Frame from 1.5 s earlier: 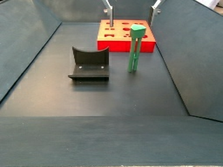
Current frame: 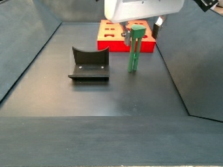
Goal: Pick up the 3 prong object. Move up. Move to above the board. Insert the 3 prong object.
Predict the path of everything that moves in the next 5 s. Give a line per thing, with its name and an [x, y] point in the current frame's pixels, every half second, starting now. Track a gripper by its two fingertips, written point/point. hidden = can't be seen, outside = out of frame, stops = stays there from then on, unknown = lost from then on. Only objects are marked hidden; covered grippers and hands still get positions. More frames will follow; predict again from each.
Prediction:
green three-prong peg: [136, 46] [139, 46] [138, 44] [137, 40] [138, 28] [134, 18] [131, 8] hidden hidden [124, 2] [126, 5]
gripper: [129, 44]/[152, 38] [136, 42]/[145, 39] [135, 41]/[145, 38] [134, 40]/[144, 37] [136, 23]/[147, 21] outside outside outside outside outside outside

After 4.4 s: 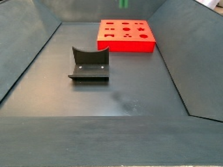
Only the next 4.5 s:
green three-prong peg: [124, 1] [125, 4] [126, 7] [127, 10] [128, 13] [129, 15] [129, 16] [131, 16] [134, 17] [133, 18]
gripper: outside outside outside [122, 1]/[132, 2] [124, 4]/[134, 4] [124, 6]/[135, 6] [125, 8]/[135, 8] [126, 9]/[136, 9] [130, 11]/[140, 11] [127, 19]/[136, 19]

